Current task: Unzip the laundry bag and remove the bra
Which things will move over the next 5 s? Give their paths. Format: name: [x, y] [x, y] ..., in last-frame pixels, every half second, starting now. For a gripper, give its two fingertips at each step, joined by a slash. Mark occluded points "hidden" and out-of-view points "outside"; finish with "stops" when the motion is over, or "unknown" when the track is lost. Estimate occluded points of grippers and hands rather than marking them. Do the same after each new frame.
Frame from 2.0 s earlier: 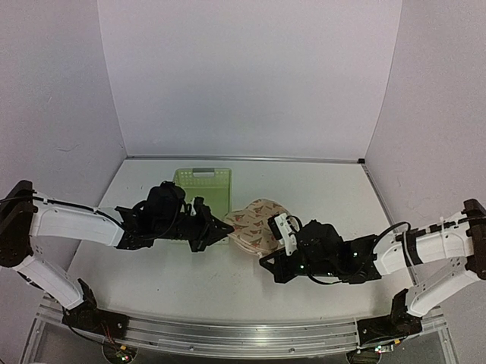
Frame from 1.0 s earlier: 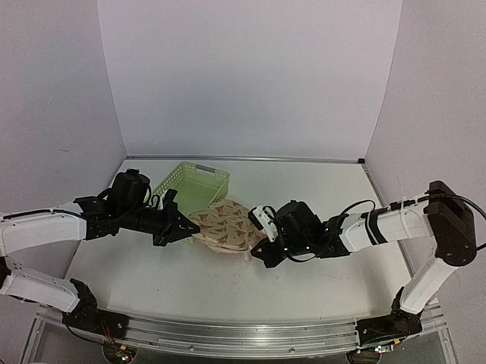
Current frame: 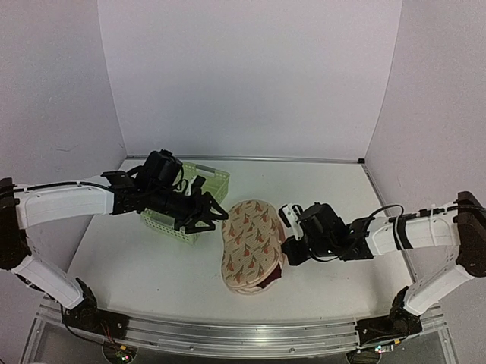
peach floral laundry bag: [253, 246] [256, 248] [258, 249] [261, 252] [262, 252] [260, 248] stops
robot's left gripper: [216, 227]/[227, 218] [247, 260]/[258, 254] [242, 276]/[250, 272] [225, 257]/[232, 255] [223, 233]/[235, 229] [201, 247]/[218, 237] [216, 245]/[227, 232] [213, 243]/[223, 231] [209, 249]/[220, 237] [218, 242]/[224, 235] [221, 239]/[221, 238]
robot's right gripper: [282, 248]/[282, 248] [285, 252]/[285, 252] [286, 253]/[286, 253] [280, 275]/[280, 275] [273, 277]/[273, 277] [246, 263]/[246, 263] [246, 263]/[246, 263] [246, 263]/[246, 263] [246, 264]/[246, 264] [247, 265]/[247, 265] [252, 265]/[252, 265]

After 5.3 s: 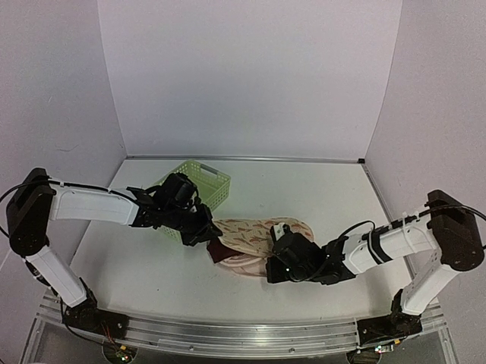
peach floral laundry bag: [260, 246] [254, 246] [255, 248] [255, 252] [253, 253] [248, 247] [246, 245] [248, 247] [247, 249] [246, 251] [243, 254]
dark red bra: [253, 247] [247, 248] [247, 250] [248, 252] [246, 251] hidden hidden hidden hidden hidden [232, 253]
robot's left gripper: [220, 234]/[220, 234] [212, 233]/[212, 233] [211, 233]/[211, 233] [207, 232]/[215, 228] [208, 212]/[220, 206] [213, 252]/[230, 244] [223, 257]/[238, 249] [232, 252]/[243, 245] [240, 246]/[240, 246] [238, 250]/[238, 250] [234, 252]/[235, 252]
robot's right gripper: [268, 266]/[268, 266] [297, 263]/[297, 263] [303, 260]/[304, 260] [298, 278]/[298, 278] [287, 288]/[287, 288] [266, 278]/[266, 278] [264, 284]/[264, 284] [264, 288]/[264, 288] [265, 286]/[266, 286] [278, 283]/[279, 283] [289, 273]/[289, 273]

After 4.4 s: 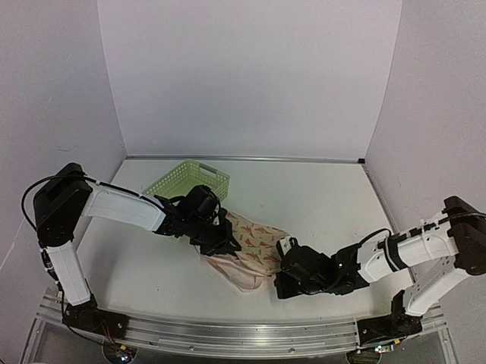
peach floral laundry bag: [246, 250] [243, 254] [242, 256] [240, 257] [243, 256] [248, 258] [243, 257] [236, 250] [234, 247] [236, 246] [239, 246]
robot's left gripper: [239, 249]/[239, 249] [236, 251]/[236, 251] [234, 254]/[234, 254] [237, 254]/[237, 254] [242, 254]/[242, 254] [242, 251]/[248, 249] [239, 233]/[252, 226] [222, 263]/[238, 253] [229, 268]/[245, 253] [239, 271]/[249, 260] [248, 265]/[248, 265]
robot's right gripper: [276, 283]/[276, 283] [289, 276]/[289, 276] [293, 257]/[293, 257] [296, 246]/[296, 246] [294, 241]/[295, 241] [306, 260]/[306, 260] [291, 276]/[291, 276] [272, 272]/[272, 272] [270, 269]/[270, 269] [273, 268]/[273, 268] [279, 268]/[279, 268]

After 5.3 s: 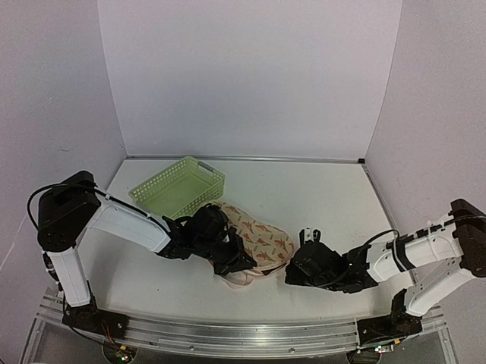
peach floral laundry bag: [245, 246] [245, 249] [245, 252] [244, 256] [242, 258] [245, 249] [248, 239] [246, 229] [245, 225] stops
dark red bra: [242, 246] [243, 250] [244, 255] [243, 259] [242, 260] [243, 251] [245, 241] [240, 230] [235, 225] stops
robot's left gripper: [255, 265]/[255, 265] [256, 275]/[256, 275] [241, 281]/[241, 281] [236, 284]/[236, 284] [234, 286]/[234, 286] [237, 268]/[237, 268] [238, 254]/[238, 254] [227, 225]/[228, 225] [203, 231]/[211, 230] [205, 246]/[220, 239] [209, 256]/[225, 240]
robot's right gripper: [287, 269]/[287, 269] [292, 274]/[292, 274] [294, 274]/[294, 274] [294, 260]/[294, 260] [290, 254]/[290, 254] [304, 269]/[304, 269] [296, 281]/[296, 281] [262, 271]/[262, 271] [251, 270]/[251, 270] stops

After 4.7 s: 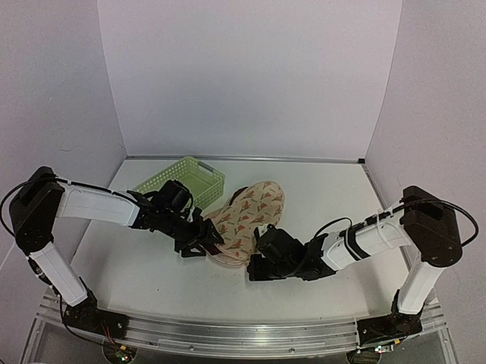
peach floral laundry bag: [245, 225] [245, 224] [245, 223] [246, 222] [246, 223] [251, 226] [259, 238] [262, 243] stops
dark red bra: [235, 224] [236, 224] [237, 223] [238, 223] [239, 223] [244, 226] [250, 236] [252, 242] stops
robot's left gripper: [206, 253]/[223, 242] [211, 258]/[226, 240] [219, 252]/[223, 247] [220, 251]/[221, 250] [222, 251]/[222, 251] [223, 255]/[229, 249] [221, 247]/[231, 239] [209, 228]/[221, 223] [225, 225]/[237, 222] [241, 227]/[253, 227] [245, 233]/[251, 234]
robot's right gripper: [249, 269]/[249, 269] [250, 268]/[250, 268] [251, 268]/[251, 268] [255, 270]/[255, 270] [269, 262]/[269, 262] [279, 264]/[279, 264] [286, 277]/[287, 277] [288, 290]/[292, 288] [285, 263]/[302, 258] [290, 248]/[309, 243] [291, 248]/[309, 244]

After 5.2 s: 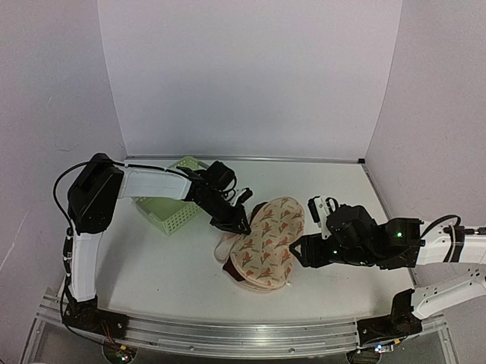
peach floral laundry bag: [263, 245] [259, 244] [256, 242] [239, 240] [237, 243] [247, 247] [257, 251] stops
dark red bra: [253, 243] [250, 242] [247, 242] [234, 241] stops
robot's left gripper: [246, 234]/[250, 234] [245, 228]/[245, 228] [238, 220]/[238, 220] [230, 207]/[230, 207] [271, 198]/[271, 198] [295, 220]/[295, 220] [295, 238]/[303, 237] [298, 219]/[314, 217] [246, 173]/[264, 171] [182, 165]/[203, 164] [143, 167]/[166, 168]
robot's right gripper: [291, 248]/[309, 244] [290, 248]/[308, 245] [290, 252]/[307, 250] [287, 250]/[293, 250] [295, 229]/[297, 229] [338, 202]/[342, 203] [339, 206]/[343, 207] [339, 205]/[345, 207] [301, 219]/[310, 220] [238, 216]/[252, 218] [223, 230]/[239, 232]

